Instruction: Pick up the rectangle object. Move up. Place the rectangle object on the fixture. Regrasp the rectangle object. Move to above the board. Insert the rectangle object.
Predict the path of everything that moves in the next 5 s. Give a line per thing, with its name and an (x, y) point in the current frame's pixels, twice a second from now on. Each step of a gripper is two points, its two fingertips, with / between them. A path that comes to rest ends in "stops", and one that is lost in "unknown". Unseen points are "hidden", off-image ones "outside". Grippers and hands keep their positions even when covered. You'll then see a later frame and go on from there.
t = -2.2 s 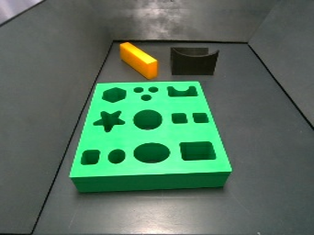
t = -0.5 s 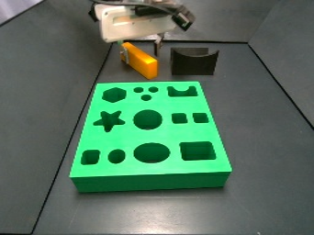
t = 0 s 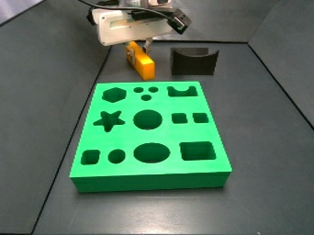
orange rectangular block: (140, 60) (138, 60) (137, 58) (137, 41) (136, 24) (137, 11) (145, 11) (161, 18) (175, 21) (192, 11) (198, 5)
gripper: (147, 61)/(135, 63) (144, 60)/(133, 63) (144, 58)/(132, 60) (144, 45)/(132, 47) (144, 28)/(131, 30) (143, 6)/(129, 8) (153, 13)/(138, 14) (170, 21)/(155, 21) (184, 25)/(169, 26) (201, 8)/(186, 9) (209, 7)/(193, 8)

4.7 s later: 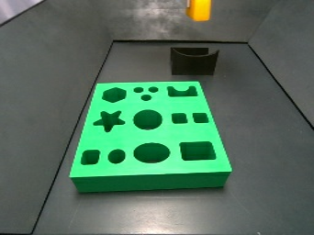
orange rectangular block: (198, 6) (199, 5) (199, 10) (196, 34) (196, 43) stops
gripper: (207, 7)/(191, 8) (208, 6)/(192, 7) (207, 11)/(192, 12) (204, 40)/(190, 39) (204, 48)/(191, 47) (210, 48)/(185, 48) (217, 31)/(185, 30) (222, 7)/(188, 6) outside stops

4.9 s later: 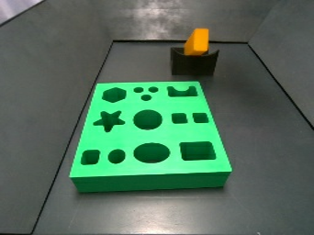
orange rectangular block: (196, 44) (196, 44) (196, 44) (196, 44) (196, 44) (196, 44) (196, 44) (198, 42) (207, 23) (214, 1) hidden
gripper: outside outside outside outside outside (221, 10)/(186, 9) (216, 36)/(184, 36) (206, 48)/(192, 48) (218, 23)/(203, 22) outside outside

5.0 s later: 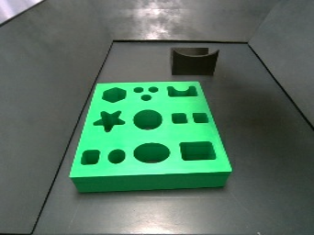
orange rectangular block: hidden hidden (172, 0) (151, 3) (150, 7) (163, 28) (177, 46) (183, 56) (185, 65) (187, 73) (199, 93)
gripper: outside outside outside outside outside outside outside (199, 18)/(168, 11) (191, 41)/(170, 30) (194, 55)/(176, 43) (198, 82)/(186, 65)

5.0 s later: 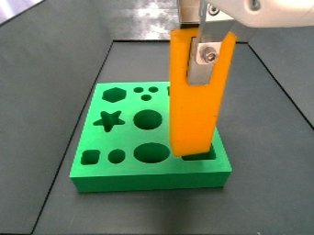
orange rectangular block: (199, 93) (208, 108) (227, 110) (223, 105) (219, 101) (213, 101) (207, 104) (203, 107) (203, 107) (209, 106) (214, 105)
gripper: (198, 82)/(186, 65) (208, 103)/(200, 84) (226, 102)/(216, 84) (220, 91)/(211, 73) (219, 90)/(210, 73) (213, 93)/(205, 75) (205, 98)/(199, 80) (202, 102)/(195, 83) (202, 102)/(195, 84) (208, 100)/(200, 82) (214, 99)/(205, 81)

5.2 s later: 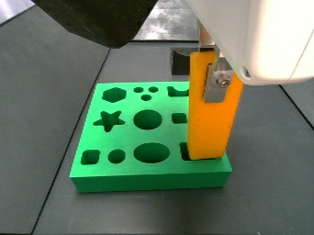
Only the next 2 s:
orange rectangular block: (213, 106) (211, 107) (208, 108) (202, 113) (199, 118)
gripper: (214, 100)/(205, 81) (210, 101)/(202, 83) (209, 101)/(201, 83) (202, 105)/(196, 87) (198, 122)/(192, 103)

